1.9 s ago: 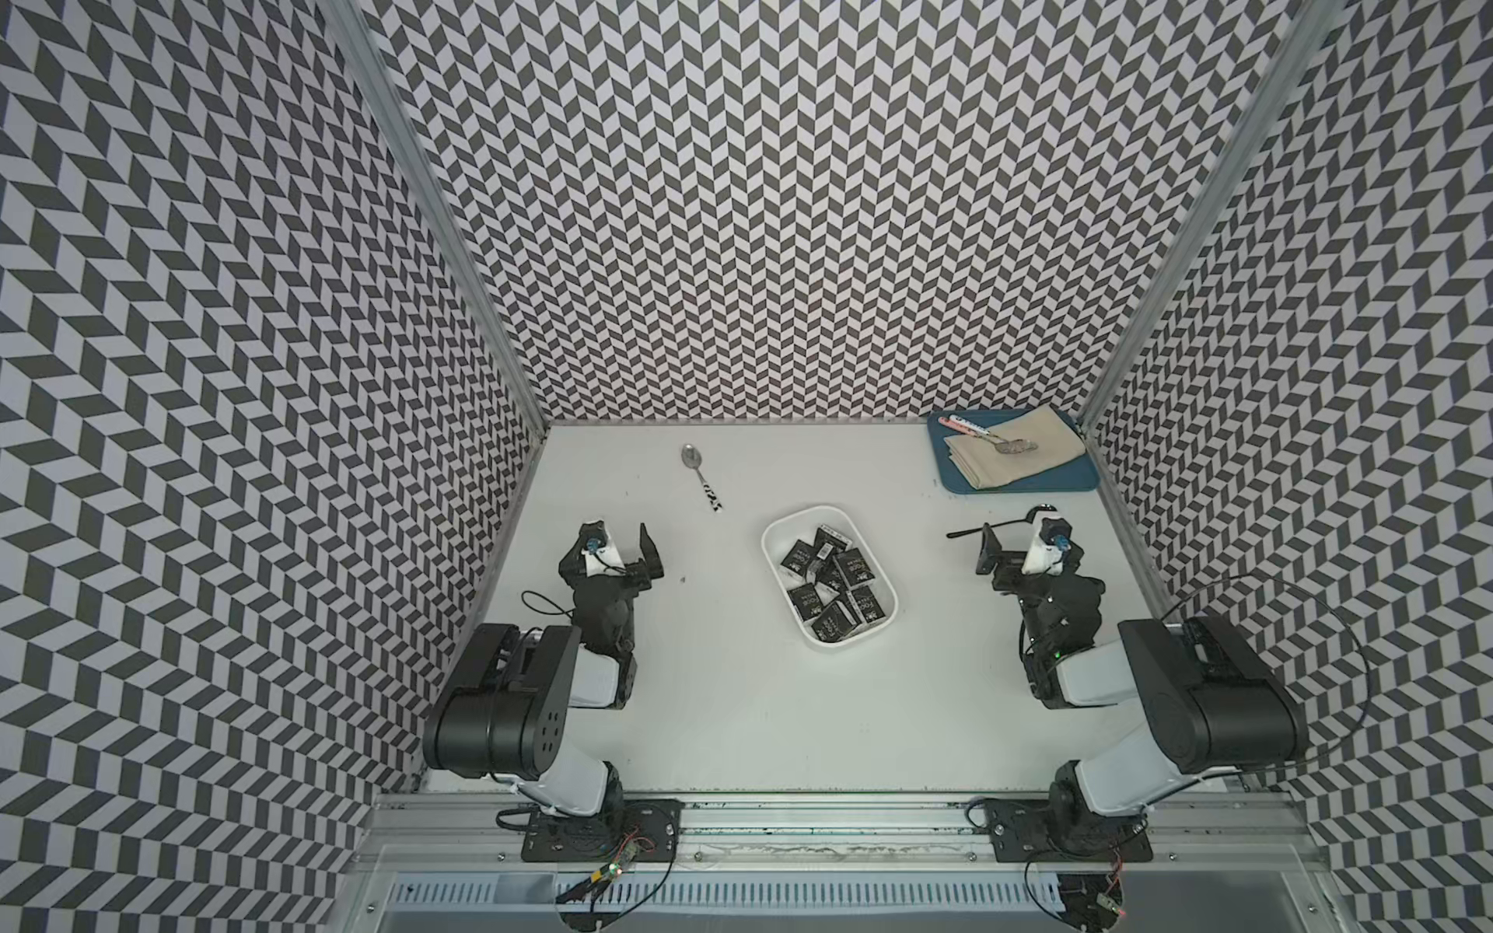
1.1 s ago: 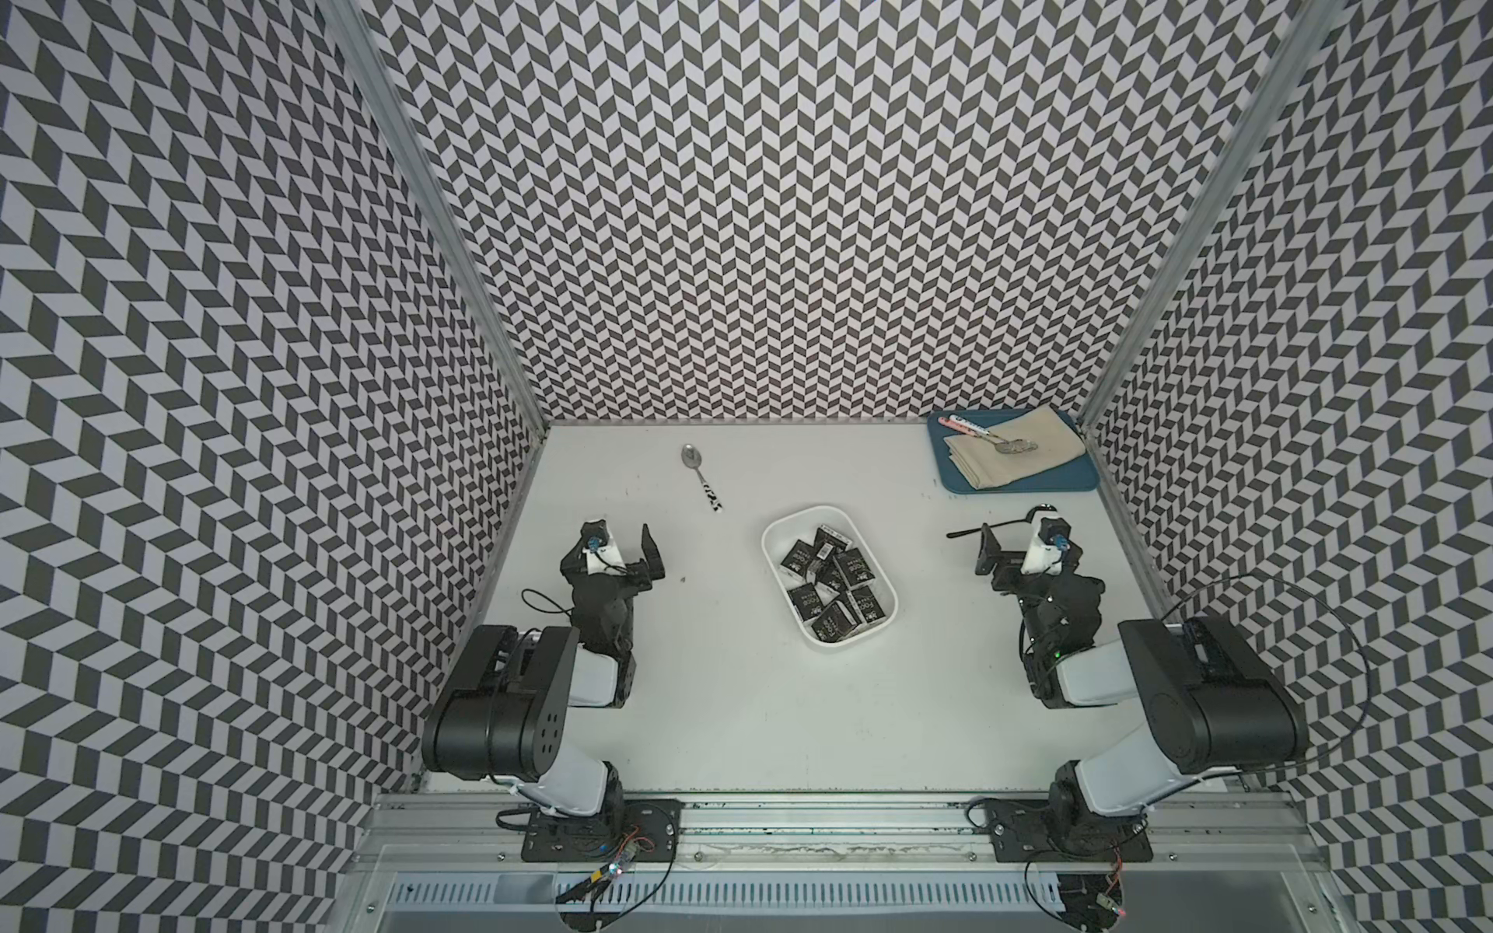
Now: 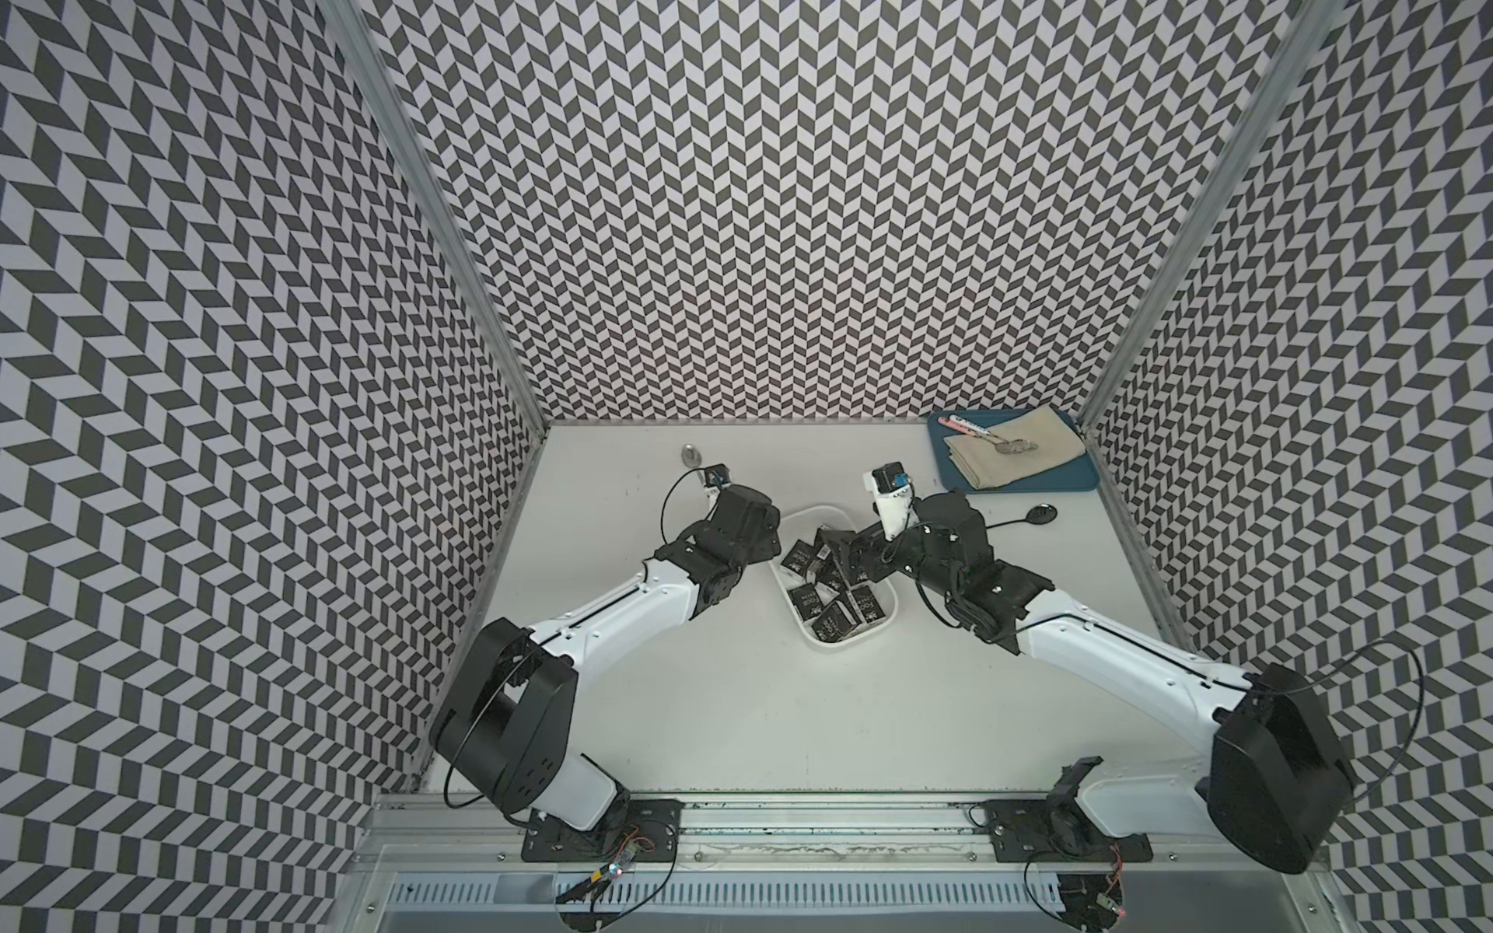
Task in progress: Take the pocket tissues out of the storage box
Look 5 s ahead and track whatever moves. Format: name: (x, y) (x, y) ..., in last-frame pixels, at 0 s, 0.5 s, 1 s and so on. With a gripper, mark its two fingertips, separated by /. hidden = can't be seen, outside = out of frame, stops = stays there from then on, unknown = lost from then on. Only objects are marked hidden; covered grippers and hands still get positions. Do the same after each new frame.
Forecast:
robot's left gripper: (725, 532)/(768, 522) (773, 560)/(794, 555) (773, 548)/(793, 543) (771, 572)/(789, 568) (775, 578)/(782, 576) (761, 567)/(765, 566) (728, 552)/(753, 545) (684, 555)/(709, 543) (676, 574)/(701, 561) stops
robot's right gripper: (823, 534)/(872, 508) (856, 543)/(908, 529) (862, 554)/(912, 541) (860, 558)/(909, 545) (858, 564)/(899, 551) (836, 585)/(870, 568) (781, 558)/(814, 548) (774, 565)/(803, 564) (773, 566)/(801, 570) (784, 561)/(811, 568) (786, 554)/(805, 559)

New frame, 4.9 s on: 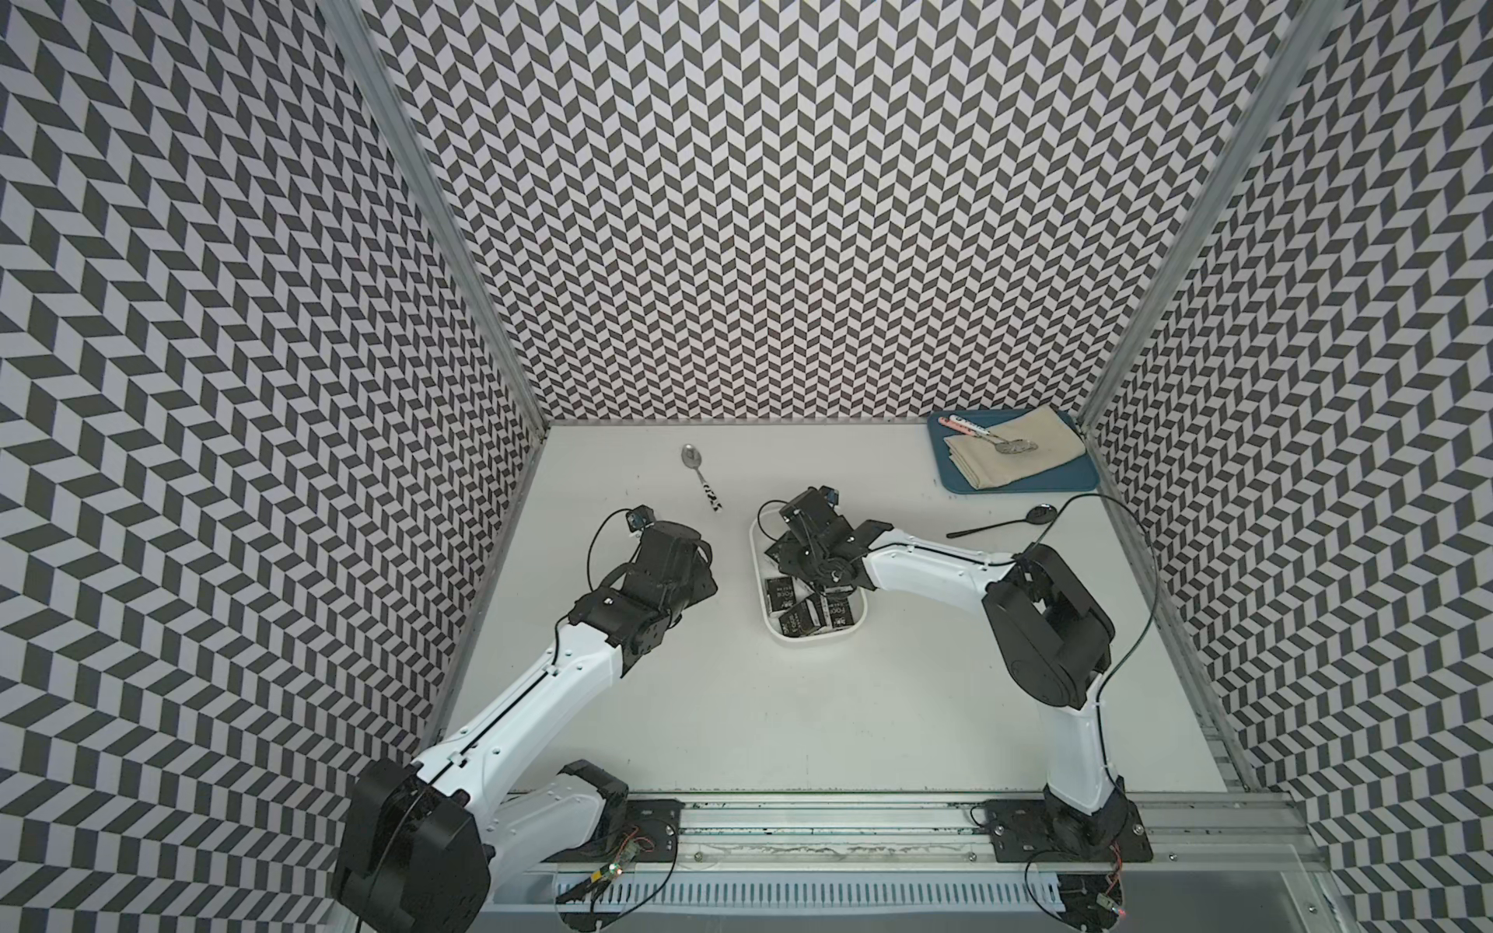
white storage box: (807, 576) (807, 576) (809, 576) (810, 576) (810, 576) (810, 576) (810, 576) (810, 576) (804, 577) (769, 582) (744, 587)
black pocket tissue pack: hidden (798, 562) (821, 539) (855, 538) (898, 560) (895, 563) (893, 564) (893, 564) hidden hidden (893, 564)
black pocket tissue pack: hidden hidden hidden (821, 541) (821, 541) (821, 541) (821, 541) (821, 541) (818, 543) (782, 547) (752, 552)
black pocket tissue pack: hidden (835, 571) (837, 571) (837, 571) (837, 571) (837, 571) (837, 571) (837, 571) (833, 574) (798, 579) (771, 582)
black pocket tissue pack: (781, 550) (779, 548) (781, 548) (781, 548) (781, 548) (781, 548) (781, 548) (781, 548) (779, 548) (744, 555) (716, 562)
robot's right gripper: (785, 553)/(806, 560) (790, 560)/(796, 562) (799, 549)/(805, 550) (886, 516)/(891, 517) (903, 559)/(908, 559) (880, 570)/(895, 569) (882, 537)/(905, 537) (866, 562)/(888, 560) (840, 581)/(859, 578) (808, 579)/(817, 578) (781, 587)/(795, 585)

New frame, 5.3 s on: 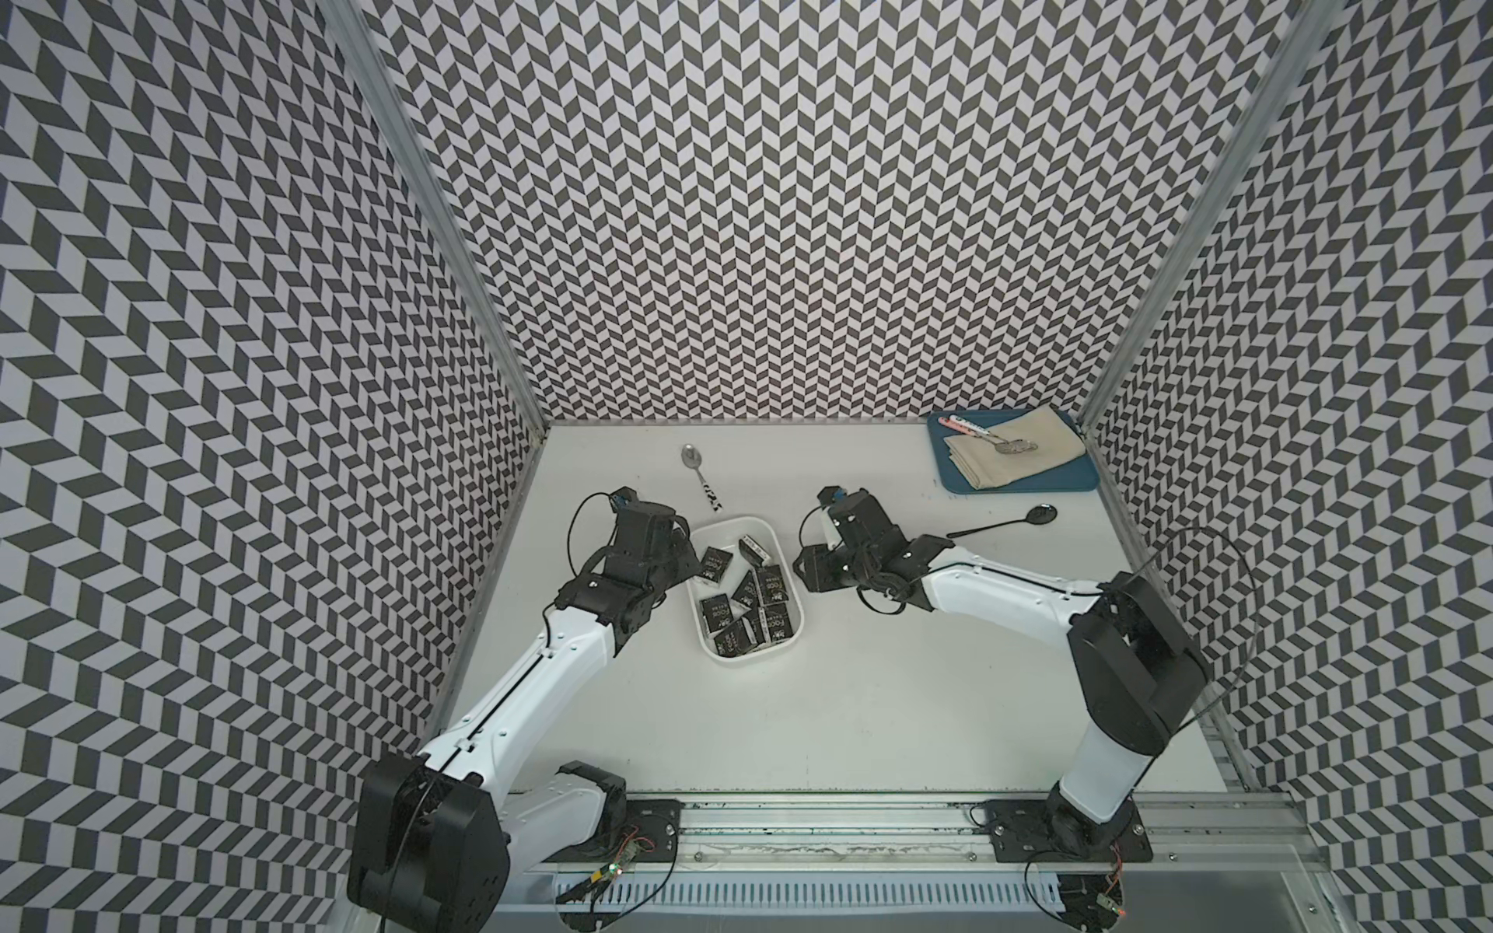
black pocket tissue pack: hidden (893, 564) (893, 568) (876, 583) (843, 597) (837, 586) stops
robot's left gripper: (665, 555)/(689, 543) (666, 555)/(689, 543) (665, 555)/(689, 542) (666, 555)/(690, 543) (664, 551)/(688, 539) (663, 552)/(687, 539) (662, 553)/(686, 540) (652, 582)/(675, 568) (651, 585)/(674, 570) (644, 581)/(667, 566) (639, 580)/(661, 564)
robot's right gripper: (796, 564)/(822, 561) (877, 529)/(906, 528) (886, 560)/(913, 558) (882, 576)/(894, 577) (850, 589)/(859, 594) (841, 563)/(852, 569) (761, 509)/(785, 503) (735, 545)/(758, 529) (737, 553)/(759, 536) (740, 553)/(753, 543) (744, 538)/(754, 532)

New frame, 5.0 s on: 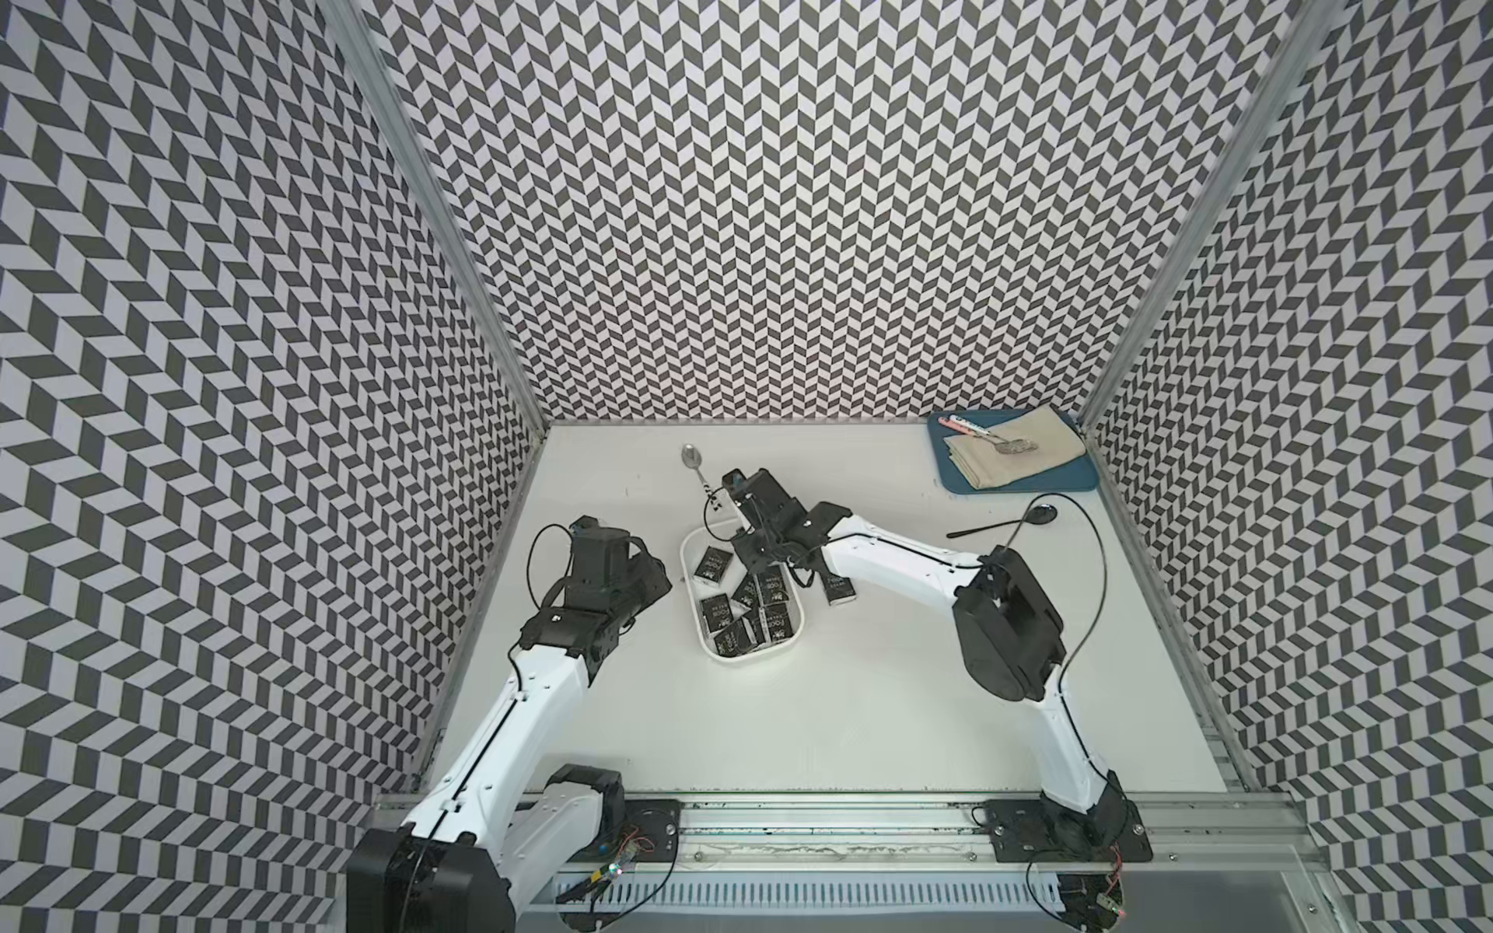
black pocket tissue pack: (749, 550) (873, 518) (878, 555) (877, 578) (882, 580) (884, 585) (868, 582) (861, 575) (855, 580) stops
robot's right gripper: (744, 538)/(754, 532) (865, 510)/(875, 510) (867, 562)/(875, 562) (869, 570)/(883, 571) (879, 573)/(900, 575) (882, 585)/(896, 586) (867, 582)/(879, 584) (857, 572)/(869, 574) (860, 578)/(872, 581) (852, 579)/(864, 582) (843, 546)/(864, 550)

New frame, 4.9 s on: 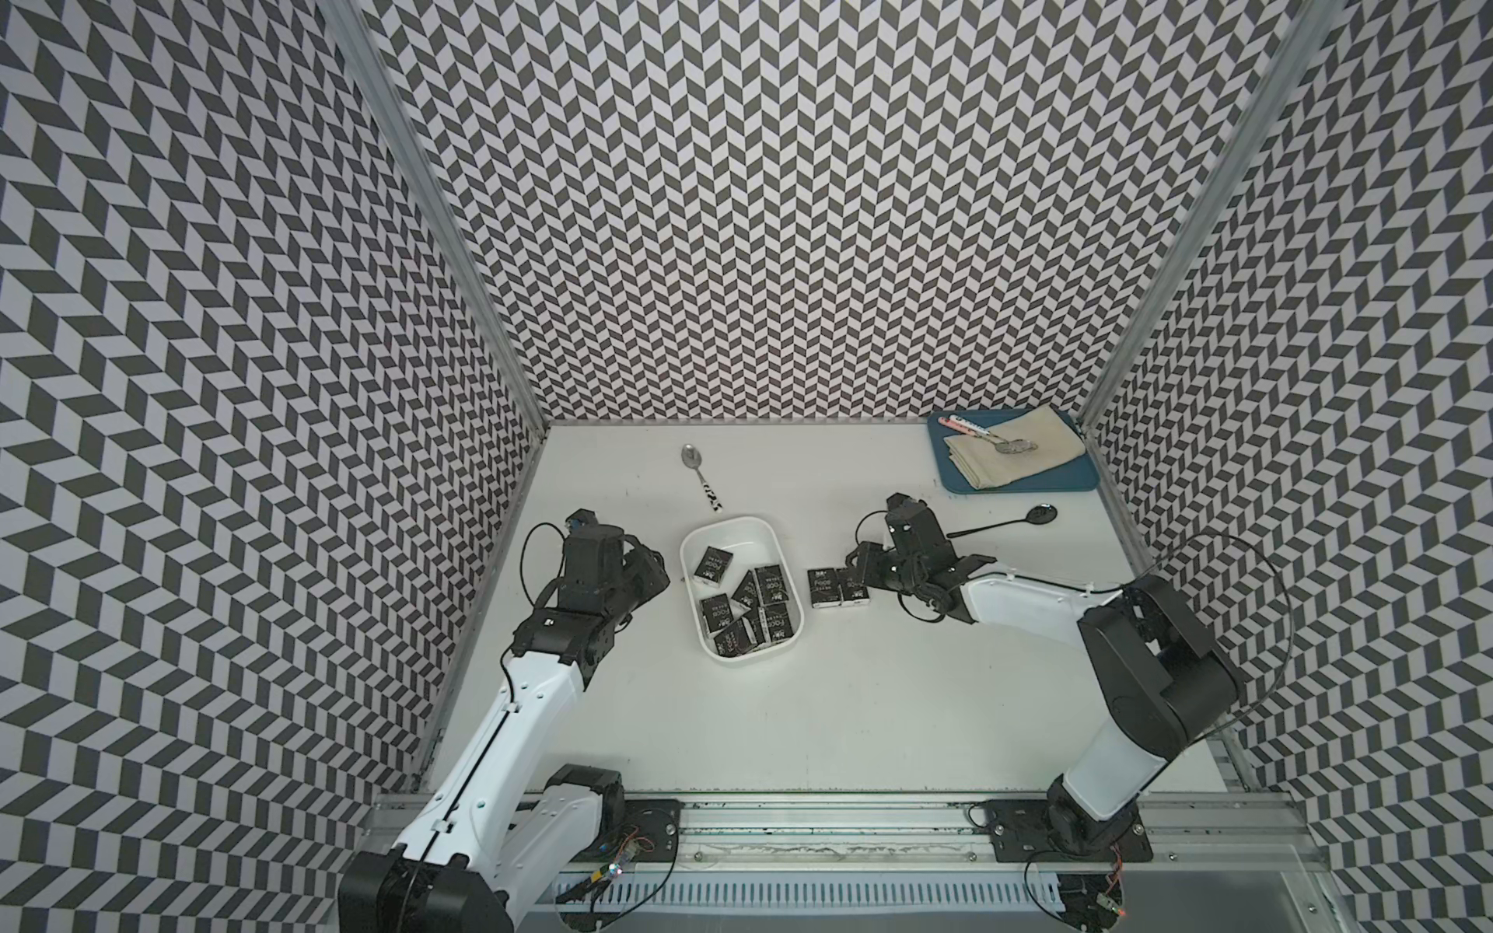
black pocket tissue pack: (770, 583) (770, 583) hidden hidden hidden hidden (828, 557) (898, 583) stops
robot's right gripper: (846, 560)/(867, 564) (766, 548)/(791, 543) (756, 595)/(783, 587) (744, 591)/(770, 582) (753, 591)/(769, 585) (756, 589)/(762, 587) (821, 539)/(825, 538) (899, 573)/(904, 573) (881, 579)/(902, 578) (906, 572)/(929, 575) (903, 581)/(923, 584)

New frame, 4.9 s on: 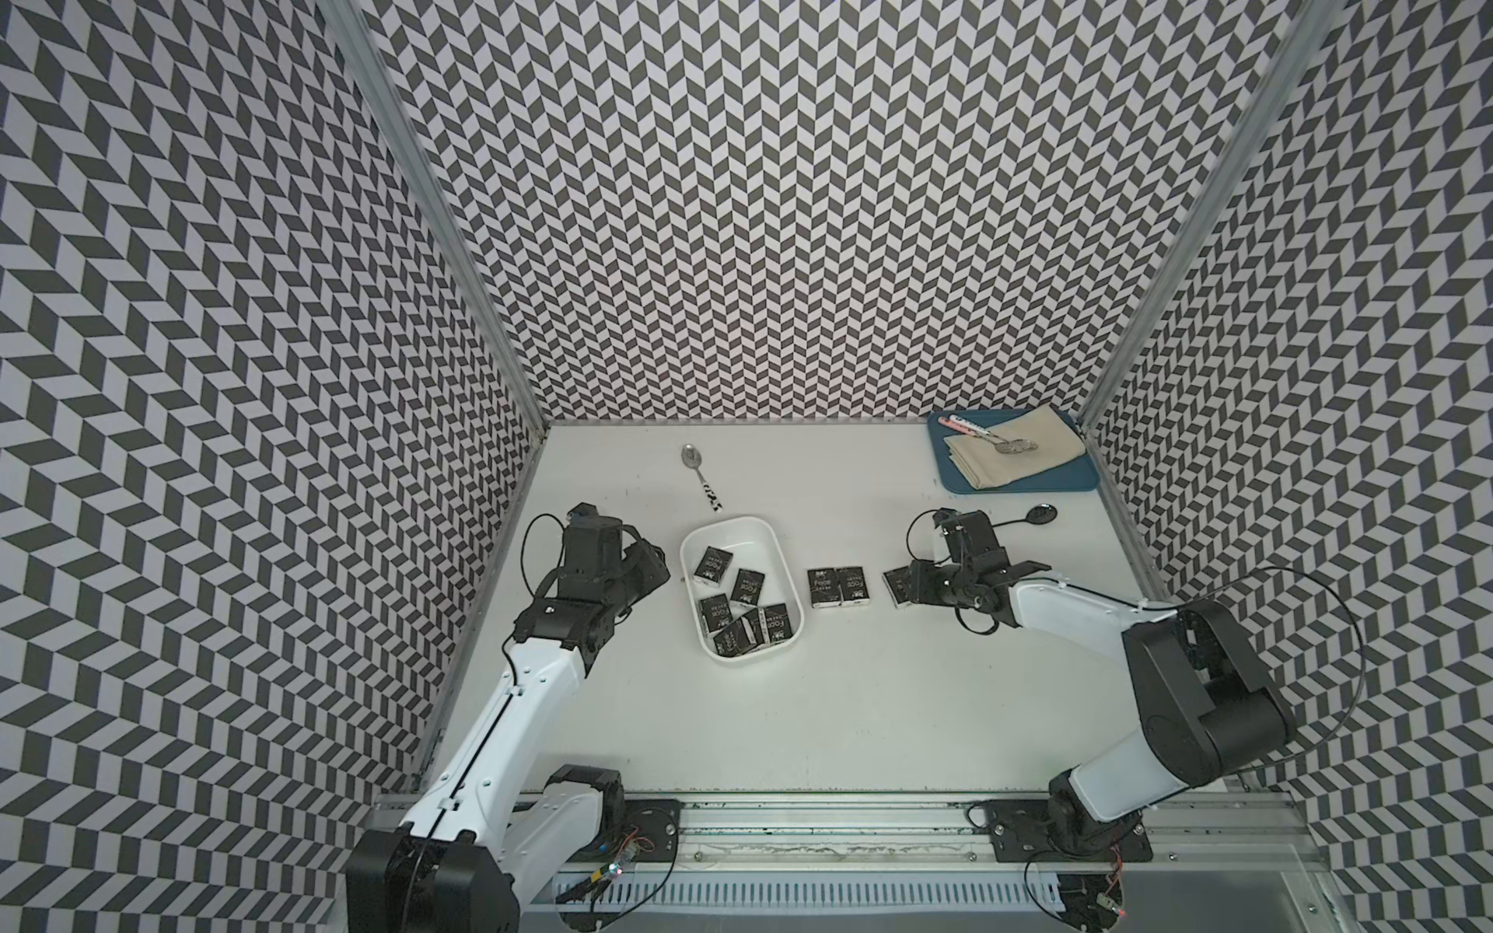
robot's left gripper: (640, 567)/(662, 552) (641, 567)/(663, 553) (641, 567)/(663, 552) (643, 567)/(665, 552) (646, 567)/(667, 553) (646, 568)/(667, 553) (660, 571)/(683, 558) (713, 555)/(738, 550) (714, 563)/(736, 562) (710, 572)/(731, 572) (713, 571)/(721, 571)
robot's right gripper: (902, 581)/(925, 583) (905, 588)/(918, 589) (898, 590)/(909, 593) (889, 590)/(900, 593) (884, 586)/(895, 589) (881, 586)/(892, 589) (883, 560)/(901, 565) stops

